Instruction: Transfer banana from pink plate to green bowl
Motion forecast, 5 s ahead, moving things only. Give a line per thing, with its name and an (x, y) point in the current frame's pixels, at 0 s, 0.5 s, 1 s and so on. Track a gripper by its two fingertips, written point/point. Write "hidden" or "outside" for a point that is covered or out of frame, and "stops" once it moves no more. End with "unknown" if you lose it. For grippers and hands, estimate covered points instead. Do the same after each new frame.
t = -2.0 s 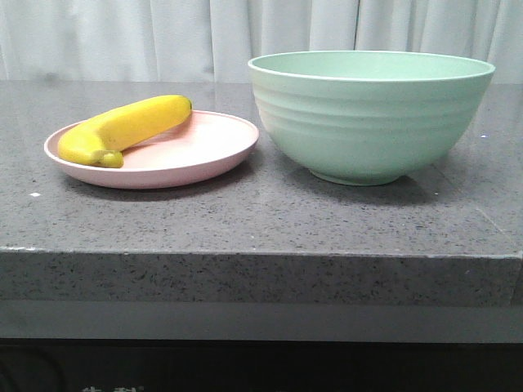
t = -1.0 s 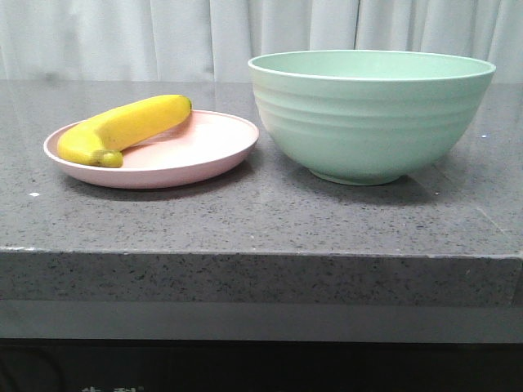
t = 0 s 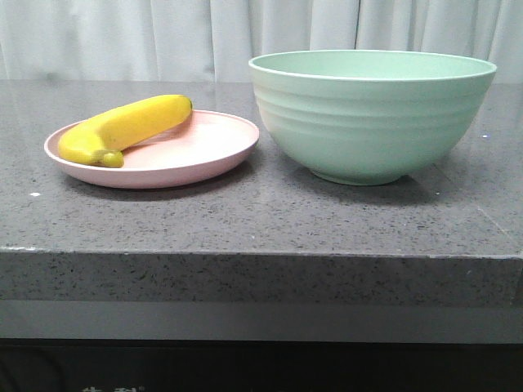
yellow banana: (124, 127) (124, 127) (124, 127) (124, 127) (127, 128) (129, 103) (122, 40) (130, 37) (131, 38) (128, 27) (158, 12)
robot's left gripper: outside outside (44, 84)/(99, 86) (67, 133)/(116, 136) (74, 147)/(121, 151) (92, 135)/(119, 138) (81, 48)/(112, 48) (88, 61)/(119, 62) (89, 62)/(120, 63) (92, 50)/(123, 50) (96, 42)/(127, 41)

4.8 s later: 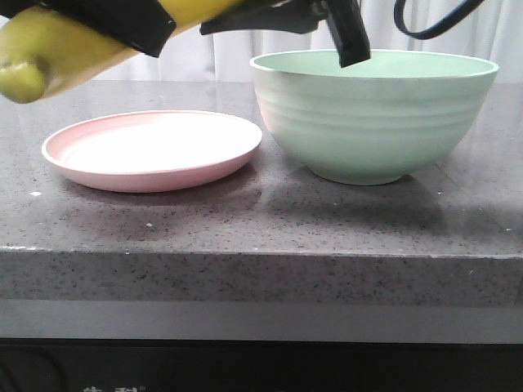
yellow banana: (124, 14) (210, 10) (295, 6) (349, 32) (350, 75) (343, 85) stops
robot's left gripper: (97, 41)/(128, 41) (88, 42)/(141, 41) (87, 40)/(146, 39) (87, 40)/(146, 39) (87, 41)/(146, 39) (87, 41)/(146, 39) (64, 30)/(81, 30) outside outside outside outside
robot's right gripper: outside outside outside outside (343, 14)/(368, 19) (341, 18)/(375, 25) outside outside outside outside outside

